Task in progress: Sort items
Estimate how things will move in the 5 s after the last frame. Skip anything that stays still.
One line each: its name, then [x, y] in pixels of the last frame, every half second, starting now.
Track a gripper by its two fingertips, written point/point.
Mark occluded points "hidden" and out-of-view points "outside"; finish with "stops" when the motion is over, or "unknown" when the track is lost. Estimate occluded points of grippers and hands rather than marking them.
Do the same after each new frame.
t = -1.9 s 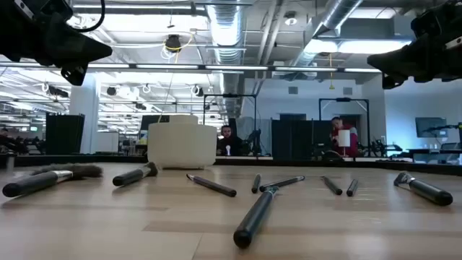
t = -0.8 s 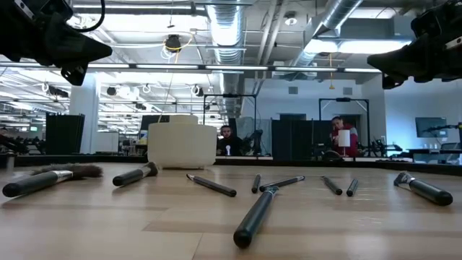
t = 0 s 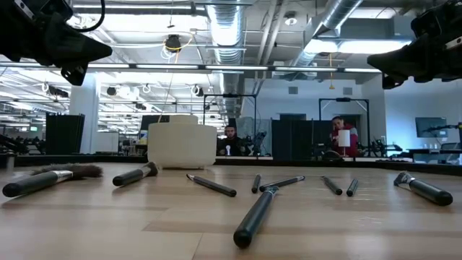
large fluffy makeup brush: [52, 179] [52, 179] [52, 179] [52, 179] [44, 178] [39, 178] [37, 179] [35, 179] [103, 143] [170, 106] [172, 106]
thick makeup brush with dense bristles: [136, 175] [136, 175] [136, 175] [136, 175] [136, 175] [136, 175] [136, 175] [136, 175] [144, 174] [152, 173] [152, 173]
robot's left gripper: [111, 52]/[111, 52] [110, 37]/[110, 37] [134, 32]/[121, 20] [106, 166]/[83, 159] [86, 174]/[55, 172] [42, 149]/outside [41, 192]/outside [56, 188]/[46, 187] [137, 140]/[132, 140] [189, 105]/[187, 105] [190, 105]/[189, 105]
robot's right gripper: [368, 62]/[368, 62] [368, 62]/[368, 62] [368, 62]/[368, 62] [367, 49]/[367, 49] [367, 47]/[367, 47] [367, 47]/[367, 47] [367, 47]/[367, 47] [367, 37]/[366, 38] [367, 9]/[355, 24] [276, 45]/[271, 56] [202, 93]/[204, 95]

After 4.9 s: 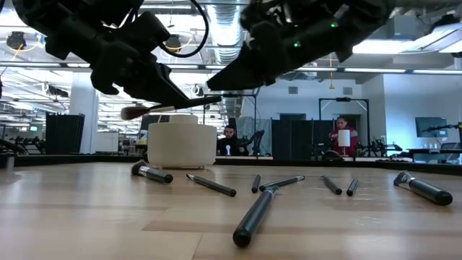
large fluffy makeup brush: [172, 106] [172, 106] [171, 106] [197, 99] hidden hidden hidden hidden hidden [178, 27] [173, 46]
robot's left gripper: [190, 105]/[188, 105] [190, 104]/[189, 104] [191, 104]/[189, 104] [199, 89]/[197, 89] [192, 36]/[192, 31] outside outside outside outside [191, 20]/[192, 18] [178, 55]/[180, 54]
robot's right gripper: [206, 86]/[208, 89] [198, 98]/[200, 99] [199, 100]/[200, 100] [208, 98]/[209, 98] outside outside outside/[206, 1] [203, 1]/[204, 3] [202, 2]/[206, 8] [204, 46]/[214, 50] [244, 60]/[251, 67]

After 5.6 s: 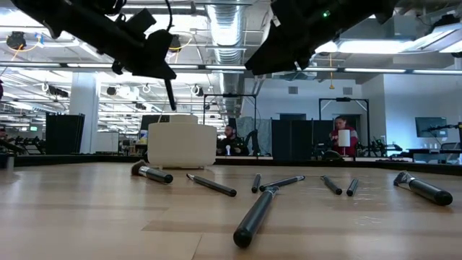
large fluffy makeup brush: [166, 73] [162, 93] [156, 131] hidden hidden hidden hidden hidden hidden hidden hidden
thin black makeup brush: [212, 185] [212, 185] [212, 185] [212, 185] [212, 185] [209, 184] [234, 180] [225, 129] hidden [217, 54] [200, 77]
thin black makeup brush: [256, 183] [256, 183] [256, 183] [256, 183] [256, 183] [256, 183] [272, 176] [286, 172] [294, 170] stops
thin black makeup brush: [282, 183] [282, 183] [282, 183] [282, 183] [282, 183] [282, 183] [331, 182] [355, 181] stops
thin black makeup brush: [331, 186] [331, 186] [331, 186] [331, 186] [331, 186] [331, 186] [358, 185] [372, 184] stops
thin black makeup brush: [352, 188] [352, 188] [352, 188] [352, 188] [352, 188] [352, 188] [376, 188] [392, 188] [396, 188] stops
tapered brush with long silver ferrule: [256, 215] [256, 215] [256, 215] [256, 215] [256, 215] [256, 215] [290, 210] [326, 217] [300, 223] [282, 212] [276, 208]
robot's left gripper: [171, 77]/[174, 77] [165, 92]/[168, 92] [152, 115]/[157, 115] [151, 115]/[159, 115] [159, 85]/[165, 80] stops
robot's right gripper: [246, 67]/[252, 72] [247, 68]/[253, 73] [247, 67]/[253, 73] [248, 57]/[251, 69] [215, 105]/[221, 114] [184, 177]/[199, 175] [193, 186]/[194, 186] [182, 169]/[182, 169] outside [213, 5]/[213, 5] [180, 42]/[180, 42]

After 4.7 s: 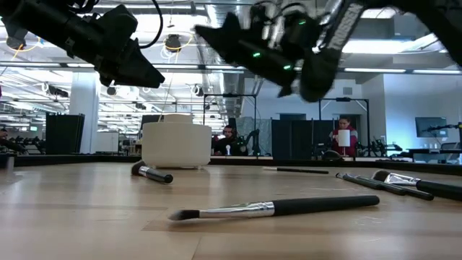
thin black makeup brush: [217, 54] [188, 92] [190, 117] [187, 123] [186, 126] stops
robot's right gripper: [193, 26]/[193, 26] [181, 58]/[181, 58] [176, 84]/[176, 84] [173, 90]/[174, 91] [164, 80]/[170, 83] [178, 46]/[185, 50] [238, 50]/[241, 50] [271, 92]/[274, 91] [272, 146]/[275, 145] [271, 170]/[275, 168] [271, 169]/[272, 169]

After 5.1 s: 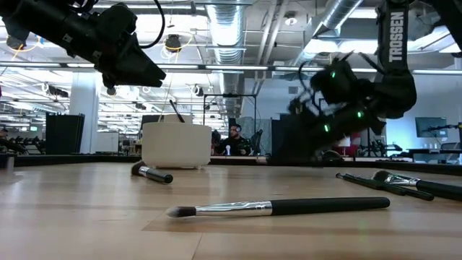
thin black makeup brush: [291, 163] [261, 64] [226, 30] [218, 23] [217, 24] [207, 48] [190, 68] [173, 81] [166, 101] [161, 115] [157, 134]
robot's left gripper: [161, 84]/[165, 78] [182, 55]/[182, 45] [194, 9]/outside [194, 4]/outside [194, 2]/[194, 2] [194, 16]/[194, 15] [179, 47]/[179, 47] [158, 55]/[159, 55] [157, 66]/[158, 66] [154, 85]/[155, 84] [148, 116]/[150, 116]
robot's right gripper: [265, 159]/[265, 159] [240, 48]/[240, 49] [200, 10]/[200, 11] [197, 7]/[197, 8] [197, 7]/[197, 11] [209, 5]/[207, 18] [234, 69]/[234, 81] [239, 70]/[237, 82] [236, 56]/[235, 69] [195, 67]/[198, 79] [150, 138]/[158, 141]

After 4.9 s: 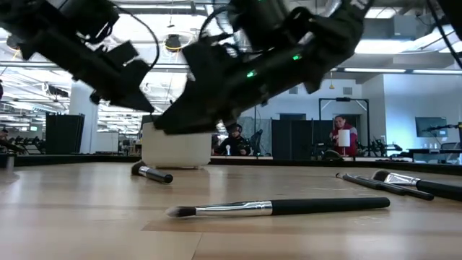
thick makeup brush with dense bristles: [152, 173] [156, 173] [177, 171] [187, 172] hidden hidden [188, 1] [170, 1] [167, 1] [167, 2] [167, 9]
robot's left gripper: [151, 111]/[153, 111] [148, 109]/[152, 108] [149, 90]/[153, 88] [153, 90]/[156, 86] [159, 78]/[161, 73] [165, 10]/[162, 1] [176, 15]/[174, 7] [175, 7]/outside [174, 6]/outside [175, 12]/[174, 8] [176, 18]/[175, 14]
robot's right gripper: [155, 127]/[163, 131] [143, 155]/[159, 157] [148, 176]/[161, 175] [154, 168]/[156, 168] outside outside outside outside outside outside outside/[153, 7]

